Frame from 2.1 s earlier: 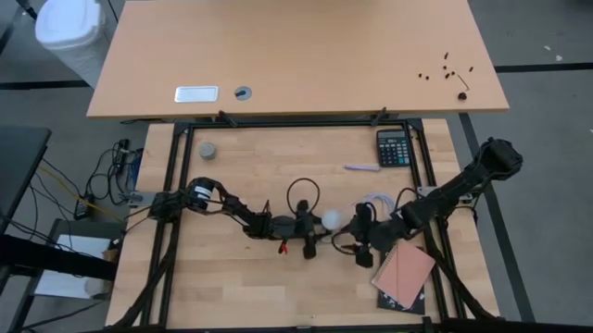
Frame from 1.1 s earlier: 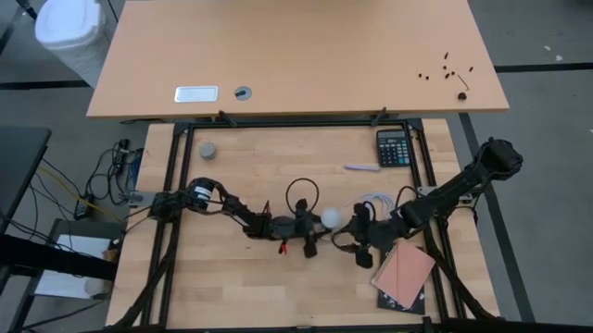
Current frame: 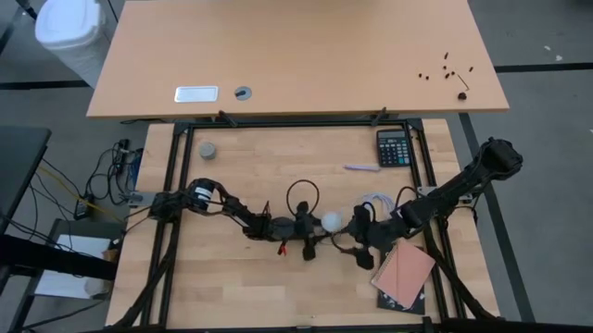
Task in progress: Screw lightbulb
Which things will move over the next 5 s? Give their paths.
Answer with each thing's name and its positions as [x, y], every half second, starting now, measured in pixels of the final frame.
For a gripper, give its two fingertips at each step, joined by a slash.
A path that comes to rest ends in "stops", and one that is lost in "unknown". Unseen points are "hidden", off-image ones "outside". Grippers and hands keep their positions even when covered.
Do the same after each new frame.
robot's right gripper: [340, 251]/[340, 233] [332, 244]/[332, 225] [340, 260]/[337, 240] [349, 241]/[350, 221] [346, 238]/[343, 216] [336, 239]/[327, 218] [335, 242]/[325, 222] [331, 240]/[323, 222] [330, 240]/[322, 223] stops

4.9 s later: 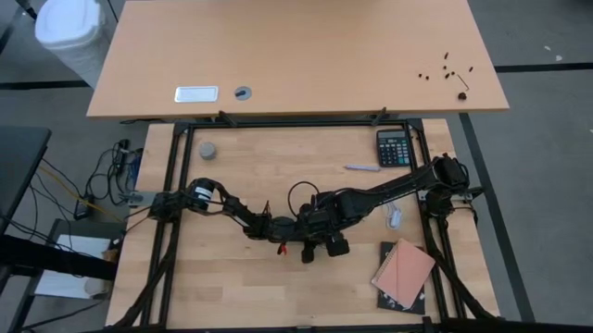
robot's right gripper: [328, 237]/[324, 221] [325, 235]/[326, 219] [322, 233]/[329, 218] [320, 230]/[326, 214] [324, 226]/[329, 207] [348, 235]/[354, 215] [341, 242]/[346, 224] [330, 235]/[335, 218] stops

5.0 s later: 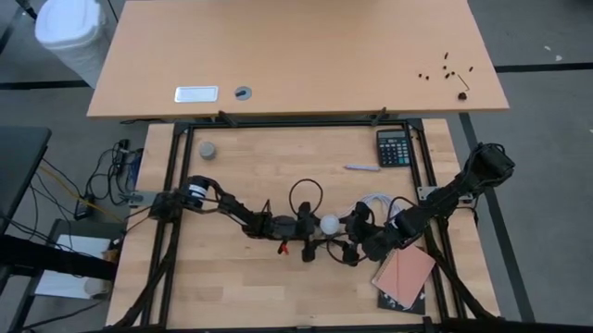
robot's right gripper: [329, 239]/[334, 221] [329, 239]/[334, 222] [327, 239]/[333, 222] [325, 235]/[332, 218] [330, 230]/[337, 213] [338, 234]/[346, 217] [320, 229]/[329, 214] [318, 229]/[327, 214] [315, 225]/[323, 210] [314, 225]/[322, 211] [313, 231]/[319, 216]

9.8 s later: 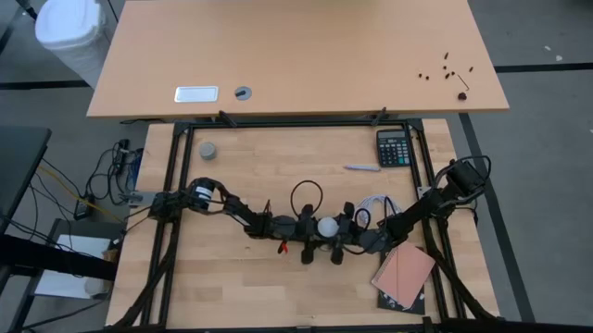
robot's right gripper: [314, 232]/[318, 220] [316, 240]/[317, 228] [320, 242]/[317, 232] [325, 243]/[319, 234] [321, 241]/[315, 226] [318, 238]/[318, 218] [315, 238]/[320, 218] [311, 232]/[317, 214] [311, 231]/[317, 213] stops

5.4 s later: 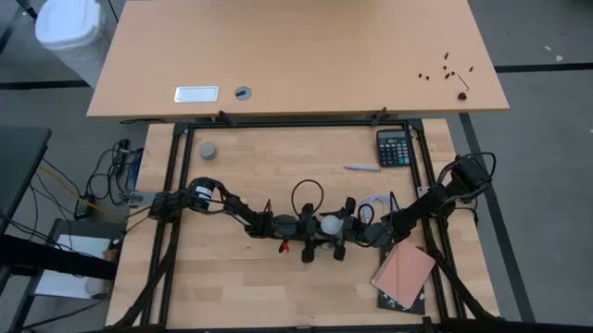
robot's right gripper: [315, 228]/[320, 213] [315, 232]/[318, 217] [316, 234]/[318, 218] [320, 241]/[317, 225] [325, 241]/[318, 227] [321, 240]/[314, 224] [322, 241]/[319, 220] [331, 240]/[332, 219] [330, 242]/[336, 223] [325, 237]/[335, 219] [323, 232]/[334, 216]

